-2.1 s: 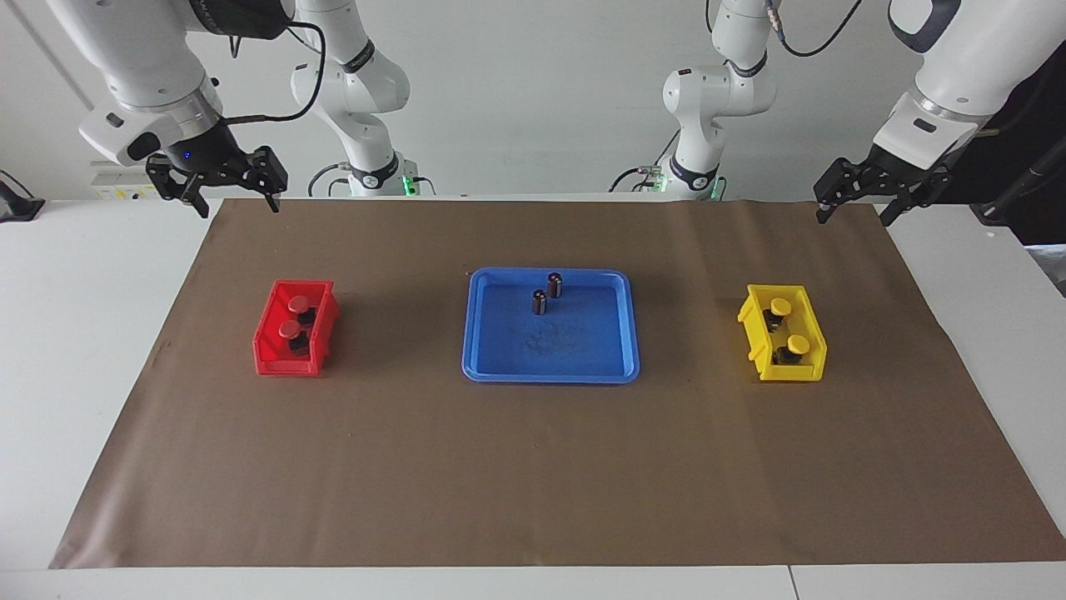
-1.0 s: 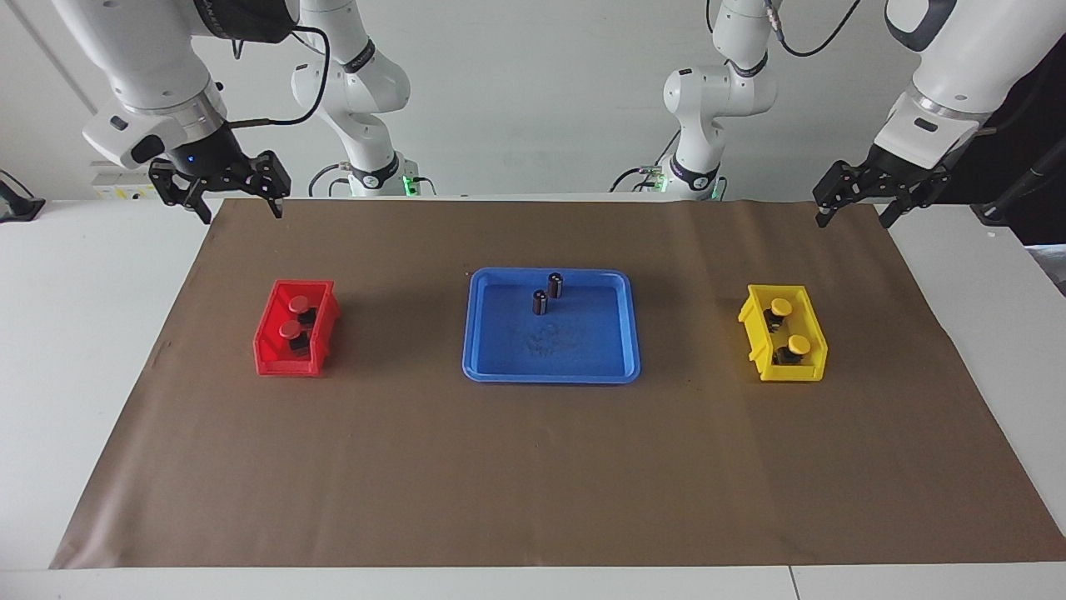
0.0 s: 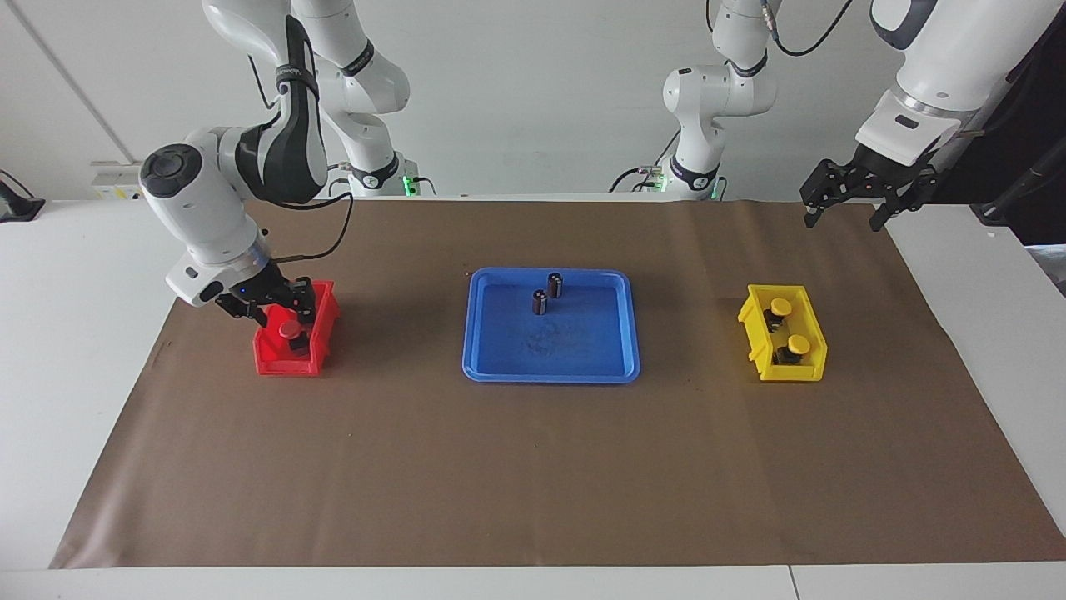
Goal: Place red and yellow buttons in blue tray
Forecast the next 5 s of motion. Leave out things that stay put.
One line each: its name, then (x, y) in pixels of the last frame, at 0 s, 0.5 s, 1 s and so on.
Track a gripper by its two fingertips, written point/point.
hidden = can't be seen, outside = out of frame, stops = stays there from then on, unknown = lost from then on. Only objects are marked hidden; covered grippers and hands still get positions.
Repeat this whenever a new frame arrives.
red push button: (293, 337) (293, 337) (293, 337) (293, 337) (293, 337) (293, 337) (292, 334) (301, 319) (370, 293) (503, 301) (536, 330)
robot's left gripper: (814, 223)/(875, 225) (821, 223)/(881, 225) (821, 223)/(881, 225) (821, 224)/(881, 225) (835, 226)/(895, 226) (837, 259)/(894, 257) (826, 276)/(881, 274) (825, 282)/(880, 280) (802, 322)/(843, 320) (788, 346)/(825, 344) (786, 351)/(819, 350)
robot's right gripper: (266, 324)/(305, 320) (270, 333)/(305, 329) (275, 335)/(308, 331) (272, 333)/(306, 329) (275, 333)/(308, 329) (277, 332)/(307, 328) (274, 334)/(300, 330) (260, 318)/(283, 314) (359, 290)/(385, 288) (513, 290)/(535, 291) (528, 327)/(548, 329)

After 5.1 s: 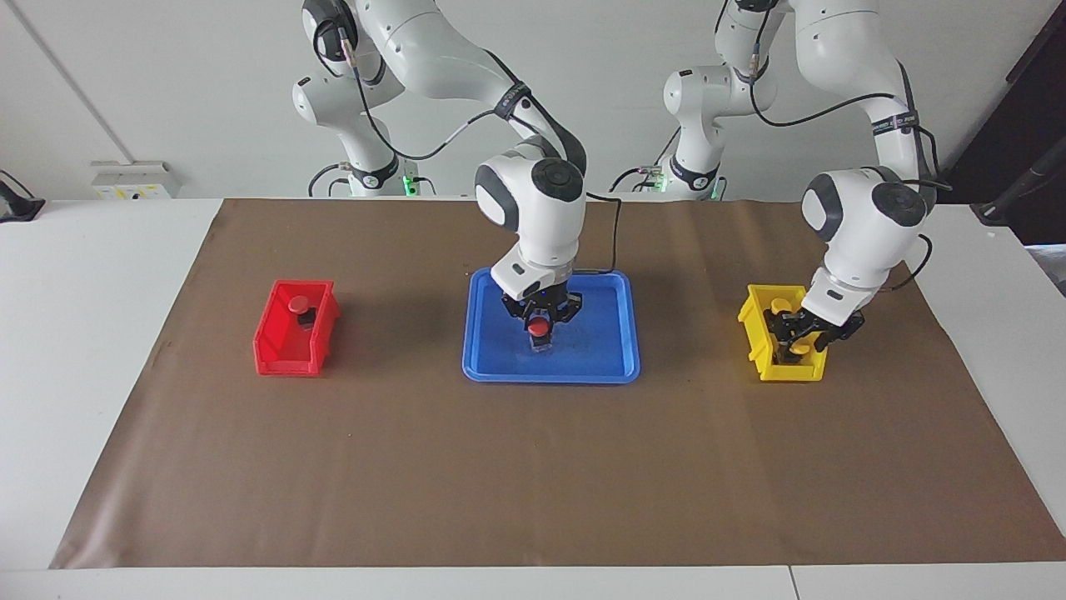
red push button: (301, 310) (301, 310) (301, 310) (301, 310) (301, 310) (301, 310) (301, 310) (293, 303) (402, 308) (493, 327) (500, 335)
yellow push button: (793, 350) (794, 350) (755, 341) (613, 324) (584, 334) stops
robot's left gripper: (785, 351)/(818, 350) (792, 351)/(812, 350) (754, 336)/(776, 332) (589, 320)/(609, 317) (576, 334)/(595, 330) (573, 329)/(616, 319) (701, 292)/(753, 286) (834, 231)/(892, 232) (793, 290)/(838, 290) (771, 308)/(805, 309) (767, 308)/(799, 308)
robot's right gripper: (528, 328)/(548, 330) (526, 330)/(553, 333) (447, 317)/(499, 324) (265, 290)/(316, 286) (275, 304)/(312, 300) (274, 310)/(308, 308) (282, 311)/(313, 309) (283, 305)/(304, 303) (367, 305)/(390, 304) (501, 324)/(521, 325) (487, 336)/(507, 337)

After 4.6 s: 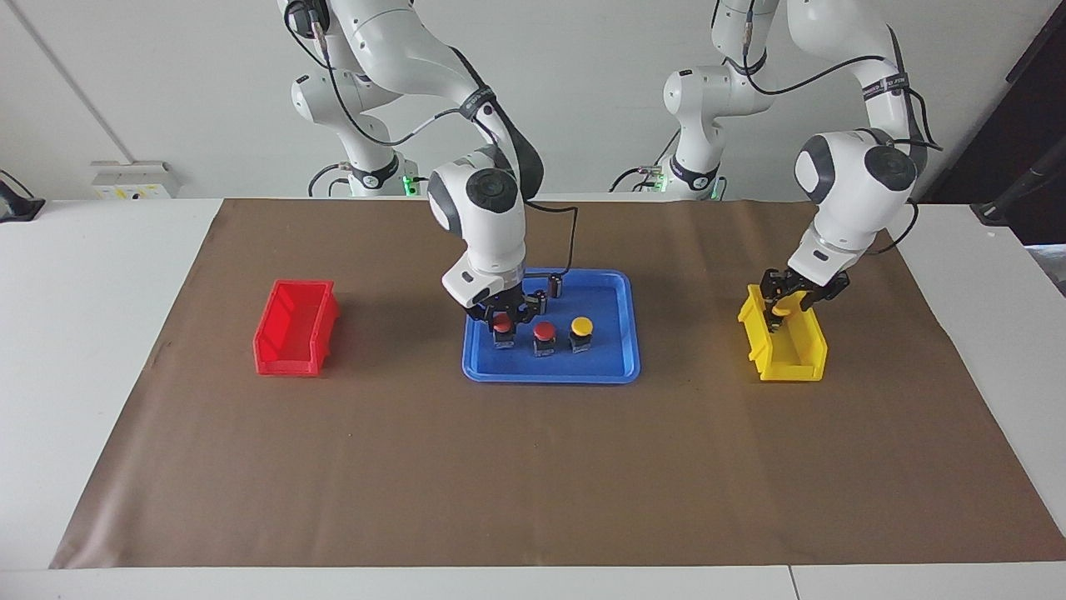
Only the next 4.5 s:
yellow push button: (776, 313) (776, 313) (776, 313) (791, 313) (692, 319) (640, 325) (617, 332) stops
robot's left gripper: (770, 309)/(803, 309) (767, 309)/(798, 309) (770, 309)/(794, 309) (792, 305)/(812, 305) (709, 310)/(729, 306) (615, 320)/(635, 315) (608, 327)/(635, 321) (666, 312)/(716, 304) (798, 266)/(853, 263) (826, 243)/(883, 242)
robot's right gripper: (493, 330)/(513, 331) (481, 334)/(510, 336) (326, 264)/(384, 269) (203, 210)/(266, 211) (185, 211)/(249, 213) (187, 212)/(251, 214) (189, 213)/(253, 214) stops

